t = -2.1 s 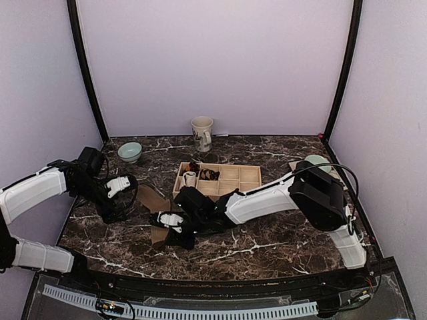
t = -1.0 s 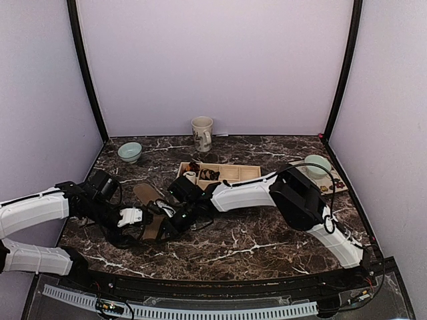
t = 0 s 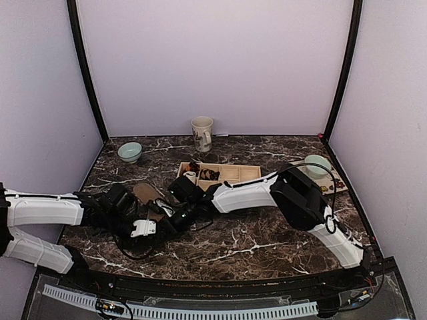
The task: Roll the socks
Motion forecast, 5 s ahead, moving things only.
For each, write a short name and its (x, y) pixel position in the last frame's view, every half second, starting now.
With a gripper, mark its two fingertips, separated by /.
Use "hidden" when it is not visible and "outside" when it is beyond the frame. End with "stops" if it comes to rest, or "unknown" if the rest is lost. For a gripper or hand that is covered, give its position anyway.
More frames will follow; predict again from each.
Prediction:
brown ribbed sock: (151, 211) (151, 212) (151, 213) (150, 212) (149, 211) (149, 210) (149, 210) (149, 210) (148, 210) (150, 212) (156, 219)
robot's left gripper: (149, 242)/(149, 243) (147, 243)/(147, 244) (146, 243)/(146, 244) (142, 241)/(142, 242) (142, 238)/(141, 239) (142, 234)/(142, 235) (141, 234)/(141, 235) (141, 232)/(141, 233) (141, 232)/(141, 233) (141, 232)/(141, 233) (136, 223)/(136, 237)
robot's right gripper: (155, 242)/(160, 240) (170, 235)/(185, 226) (192, 214)/(211, 201) (157, 249)/(163, 222) (155, 255)/(157, 237) (150, 246)/(152, 234) (151, 245)/(153, 235) (154, 245)/(155, 240) (153, 245)/(155, 239) (153, 240)/(153, 240) (172, 250)/(172, 250)

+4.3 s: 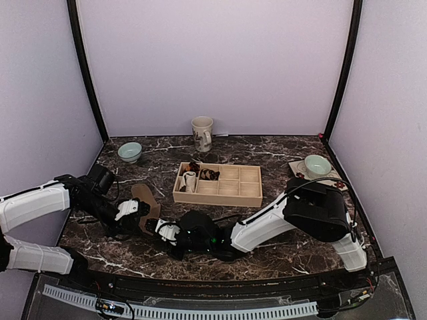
brown ribbed sock: (148, 210) (154, 217) (157, 224) (157, 229) (156, 226) (155, 224) (155, 222) (155, 221) (155, 221) (155, 219) (155, 216)
robot's left gripper: (141, 233)/(141, 233) (139, 225)/(138, 238) (143, 212)/(146, 223) (148, 205)/(152, 214) (123, 193)/(126, 209) (144, 236)/(142, 244) (145, 244)/(143, 253) (148, 248)/(147, 253) (148, 249)/(148, 250) stops
robot's right gripper: (153, 242)/(154, 238) (161, 246)/(161, 246) (178, 256)/(178, 256) (167, 264)/(167, 264) (164, 260)/(164, 260) (162, 256)/(162, 256) (161, 255)/(161, 255) (162, 254)/(162, 254) (162, 254)/(162, 254) (161, 253)/(169, 241) (194, 221)/(210, 209)

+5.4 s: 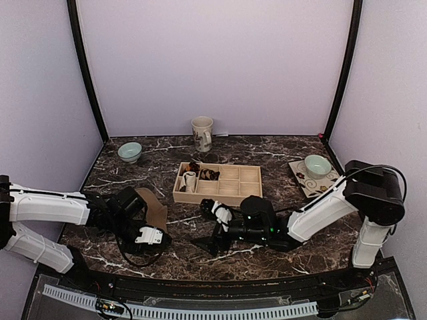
robot's right gripper: (192, 241)/(203, 216) (185, 269)/(184, 241) (169, 269)/(164, 250) (161, 267)/(156, 254) (161, 266)/(157, 254) (161, 265)/(158, 253) (162, 258)/(160, 246) (181, 254)/(182, 241) (182, 265)/(182, 252) (167, 257)/(167, 247) (186, 259)/(188, 249)

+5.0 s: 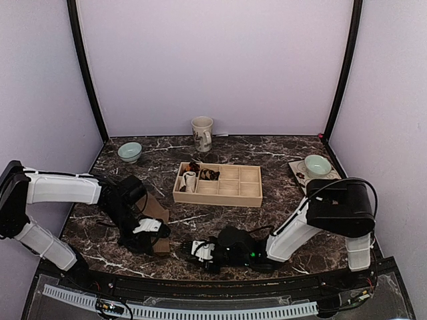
brown ribbed sock: (157, 219) (157, 219) (156, 219) (156, 221) (155, 224) (155, 225) (158, 223) (180, 219) (192, 219) stops
wooden compartment tray: (218, 184) (218, 184) (218, 184) (218, 184) (219, 184) (219, 184) (223, 182) (244, 174) (251, 170) stops
robot's left gripper: (152, 252)/(151, 253) (151, 251)/(151, 252) (150, 249)/(149, 250) (149, 247)/(148, 248) (150, 226)/(142, 251) (140, 214)/(139, 234) (148, 210)/(148, 228) (177, 206)/(174, 224) (192, 201)/(188, 223) (146, 171)/(154, 193) (123, 176)/(133, 198)
robot's right gripper: (186, 259)/(188, 249) (181, 207)/(187, 200) (181, 199)/(184, 195) (170, 188)/(179, 181) (192, 192)/(203, 185) (216, 184)/(228, 180) (218, 187)/(225, 185) (245, 175)/(249, 174) (244, 171)/(267, 169) (242, 146)/(264, 148) (223, 155)/(244, 154)

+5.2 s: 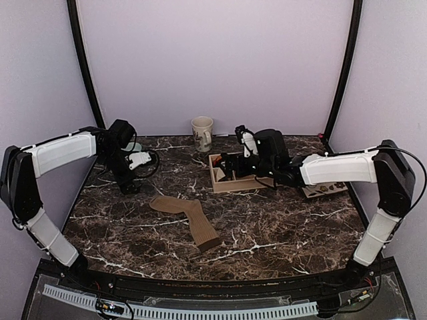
robot's left gripper: (128, 172)/(138, 192) (153, 198)/(160, 214) (163, 190)/(168, 206) (169, 183)/(174, 200) (173, 174)/(179, 195) (168, 188)/(173, 210) (184, 190)/(189, 211) (189, 201)/(193, 222) (188, 200)/(190, 222) (188, 201)/(189, 223) (180, 200)/(182, 224)
robot's right gripper: (219, 163)/(239, 158) (204, 203)/(213, 196) (200, 223)/(208, 217) (188, 244)/(195, 238) (186, 234)/(197, 225) (201, 251)/(209, 235) (208, 252)/(212, 238) (202, 251)/(204, 246) (196, 258)/(197, 252) (198, 254)/(200, 246) (197, 251)/(197, 251)

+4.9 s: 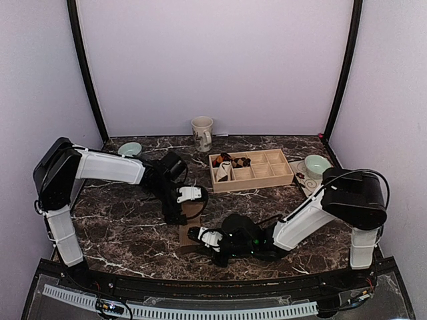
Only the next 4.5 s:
brown ribbed sock: (190, 219) (186, 218) (185, 215) (184, 213) stops
robot's left gripper: (183, 200)/(185, 223) (166, 202)/(167, 228) (168, 229)/(164, 251) (175, 240)/(172, 253) (175, 238)/(173, 249) (175, 243)/(175, 244) (174, 244)/(174, 245) (176, 245)/(176, 246) stops
robot's right gripper: (197, 251)/(197, 251) (190, 252)/(190, 252) (186, 248)/(186, 248) (185, 245)/(185, 245) (185, 242)/(185, 242) (192, 233)/(206, 231) (230, 177)/(257, 181) (207, 244)/(226, 227) (193, 267)/(203, 249) (185, 258)/(192, 242)

